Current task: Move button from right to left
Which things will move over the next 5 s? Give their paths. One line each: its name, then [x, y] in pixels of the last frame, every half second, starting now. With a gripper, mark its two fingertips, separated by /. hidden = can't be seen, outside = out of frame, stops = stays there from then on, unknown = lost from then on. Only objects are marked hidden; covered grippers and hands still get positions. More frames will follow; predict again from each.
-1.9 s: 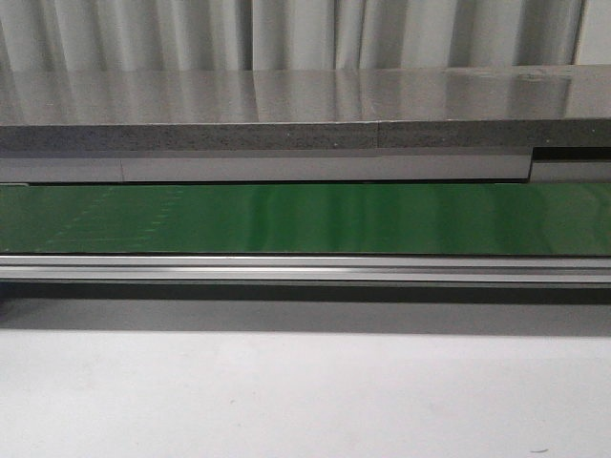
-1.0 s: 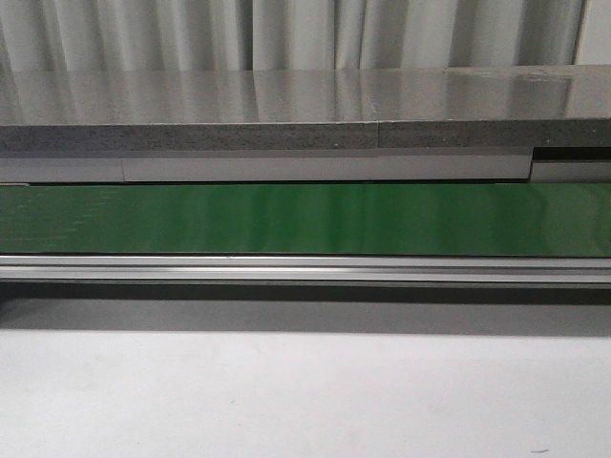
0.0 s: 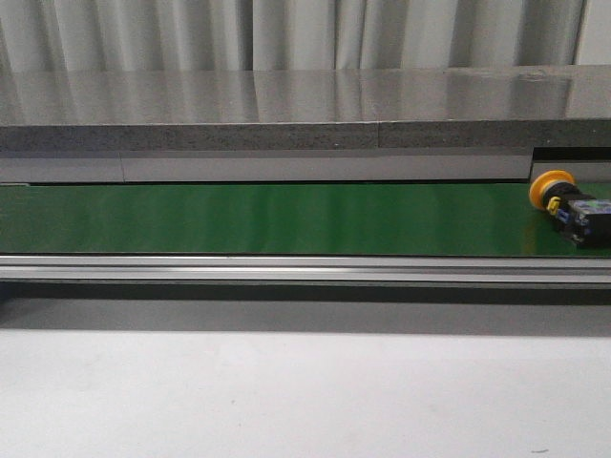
yellow and black push button: [576, 209] [528, 209] [481, 209] [433, 209] [386, 208] [335, 208] [290, 208] [246, 208] [201, 208] [159, 208] [124, 199]
gripper: outside outside outside outside outside outside outside [86, 140]/[175, 130] [102, 181]/[191, 171] [98, 200]/[181, 194] [85, 222]/[138, 221]

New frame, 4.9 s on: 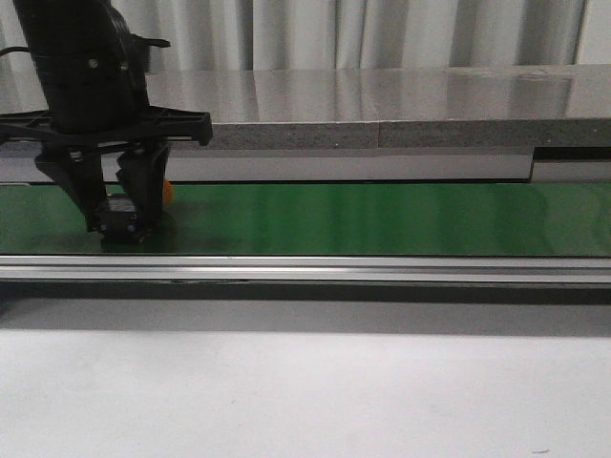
yellow and black push button: [134, 207] [84, 165] hidden hidden hidden hidden hidden hidden hidden hidden hidden
gripper: [95, 230]/[148, 229] [45, 191]/[96, 188] outside outside outside outside outside outside outside outside outside

